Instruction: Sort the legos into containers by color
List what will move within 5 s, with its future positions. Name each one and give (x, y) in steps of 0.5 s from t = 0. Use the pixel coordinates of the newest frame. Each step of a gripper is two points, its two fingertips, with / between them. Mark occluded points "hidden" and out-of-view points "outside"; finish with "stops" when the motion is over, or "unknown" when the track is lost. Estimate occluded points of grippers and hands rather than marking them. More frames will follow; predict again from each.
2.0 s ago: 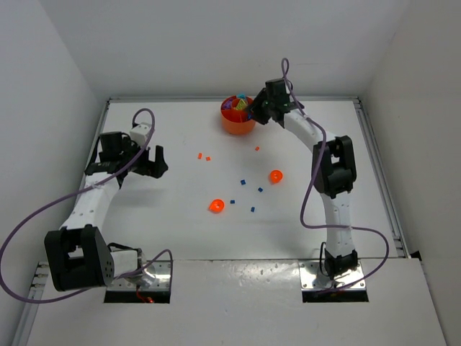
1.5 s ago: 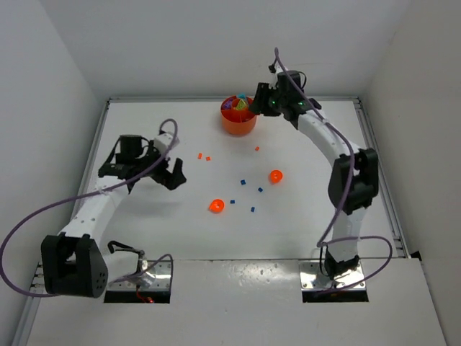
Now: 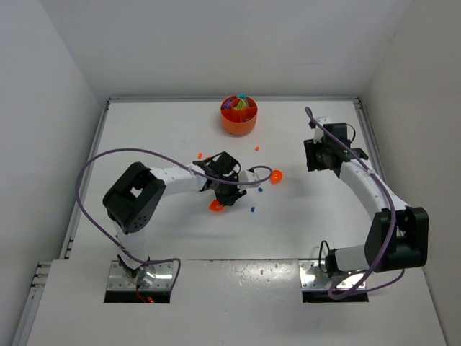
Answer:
robot's left gripper: (231, 199)/(233, 205) (235, 200)/(236, 203) (235, 200)/(235, 202) (248, 122)/(249, 124) (247, 118)/(248, 119) (246, 108)/(248, 109) (243, 109)/(250, 114) (243, 97)/(246, 99) (241, 93)/(245, 96) (200, 101)/(219, 109) (168, 115)/(187, 124)
robot's right gripper: (308, 164)/(320, 162) (308, 164)/(319, 162) (308, 165)/(320, 163) (306, 165)/(317, 163) (289, 167)/(307, 164) (285, 168)/(305, 165) (284, 170)/(303, 167) (282, 167)/(297, 164) (282, 166)/(297, 163) (257, 168)/(266, 161) (250, 183)/(250, 172)

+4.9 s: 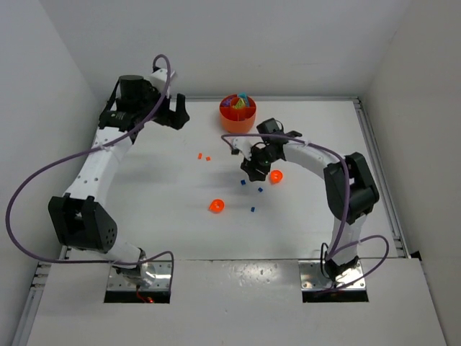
robot's left gripper: (168, 108)/(188, 117) (166, 123)/(184, 130) (163, 127)/(182, 134) (161, 129)/(180, 134) (160, 135)/(180, 140) (159, 131)/(179, 136) (157, 130)/(177, 135) (158, 131)/(178, 136) (158, 132)/(178, 136) (156, 132)/(176, 136) (169, 136)/(189, 145)
robot's right gripper: (250, 180)/(252, 169) (246, 185)/(243, 174) (242, 186)/(240, 179) (242, 185)/(241, 182) (237, 164)/(237, 161) (240, 95)/(242, 93) (246, 104)/(248, 102) (247, 104)/(250, 103) (246, 105)/(251, 103) (246, 120)/(251, 117) (263, 167)/(266, 164)

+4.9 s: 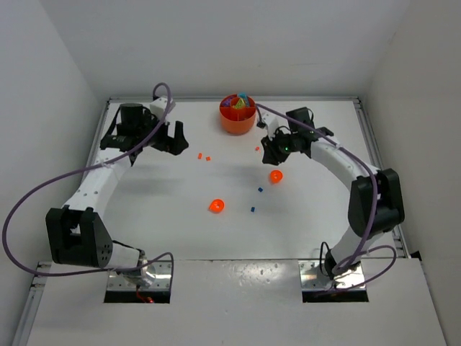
robot's left gripper: (167, 135)/(187, 144) (161, 138)/(184, 145) (160, 138)/(182, 145) (159, 138)/(182, 145) (190, 157)/(208, 171) (234, 200)/(244, 211) (254, 207)/(262, 214) (252, 206)/(256, 210) (254, 198)/(256, 199) (249, 130)/(251, 131) (252, 116)/(254, 117)
robot's right gripper: (263, 161)/(265, 158) (259, 187)/(262, 183) (260, 191)/(265, 187) (258, 190)/(261, 187) (267, 186)/(268, 185) (306, 159)/(307, 159) (317, 159)/(319, 159) (316, 161)/(317, 160) (315, 161)/(316, 161) (313, 163)/(314, 162) (311, 162)/(313, 162)

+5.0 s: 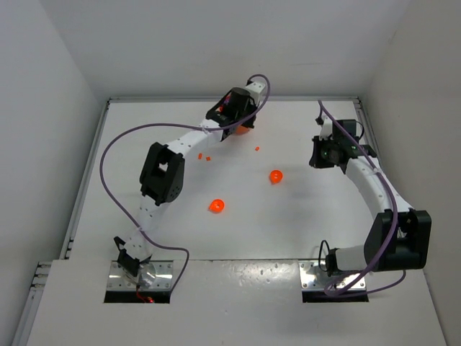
robot's left gripper: (253, 117)/(254, 117) (245, 107)/(246, 108) (242, 106)/(246, 108) (238, 106)/(249, 109) (239, 106)/(246, 108) (233, 103)/(245, 107) (156, 111)/(179, 111) (148, 153)/(167, 151) (152, 164)/(171, 162) (153, 167)/(172, 165) (154, 167)/(173, 166)
robot's right gripper: (311, 163)/(313, 162) (311, 163)/(312, 162) (310, 164)/(312, 163) (309, 164)/(311, 164) (309, 164)/(311, 164) (303, 163)/(304, 162) (271, 118)/(273, 118) (251, 110)/(252, 109) (240, 109)/(242, 108) (241, 111)/(243, 110) (240, 111)/(245, 109)

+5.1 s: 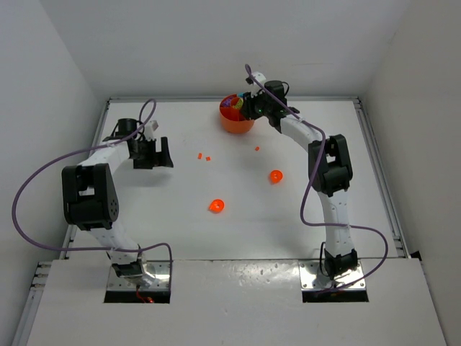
round orange lego piece: (217, 206) (217, 206) (217, 206) (217, 206) (217, 206) (217, 206) (217, 206) (215, 203) (212, 149) (218, 118) (230, 107)
round orange lego piece: (276, 177) (276, 177) (276, 177) (276, 177) (276, 177) (276, 177) (276, 177) (274, 176) (283, 160) (291, 153) (297, 153)
robot's left gripper: (154, 167)/(173, 166) (165, 162)/(185, 168) (198, 193)/(204, 198) (210, 200)/(214, 203) (216, 202)/(218, 203) (217, 202)/(217, 202) (217, 202)/(217, 202) (217, 203)/(217, 203) (210, 147)/(210, 147) (206, 97)/(206, 97) (227, 104)/(227, 104)
robot's right gripper: (240, 111)/(245, 109) (256, 129)/(262, 125) (269, 173)/(274, 170) (277, 165)/(286, 165) (285, 163)/(293, 167) (283, 171)/(291, 177) (280, 176)/(286, 180) (277, 176)/(277, 176) (284, 161)/(284, 161) (301, 149)/(301, 149) (301, 151)/(301, 151)

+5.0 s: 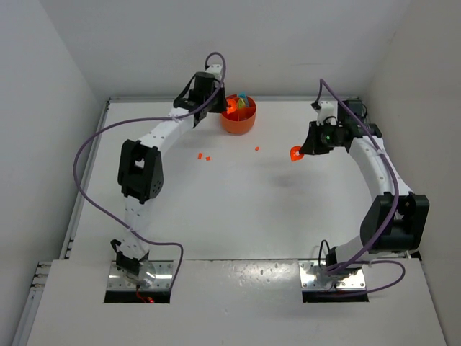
round orange lego piece: (297, 153) (296, 153) (296, 155) (295, 156) (295, 156) (295, 156) (288, 135) (280, 113) (229, 112) hidden hidden
robot's left gripper: (227, 104)/(227, 104) (223, 103)/(223, 103) (231, 106)/(231, 106) (235, 101)/(235, 101) (234, 106)/(234, 106) (232, 107)/(232, 109) (230, 102)/(232, 111) (187, 101)/(191, 104) (151, 143)/(173, 144) (153, 164)/(174, 162) (154, 166)/(174, 164)
robot's right gripper: (301, 151)/(301, 151) (300, 151)/(300, 151) (299, 153)/(300, 153) (299, 154)/(299, 154) (299, 155)/(299, 155) (299, 155)/(299, 155) (298, 155)/(298, 155) (286, 114)/(286, 114) (239, 105)/(240, 104) (238, 103)/(239, 103) (233, 108)/(233, 108)

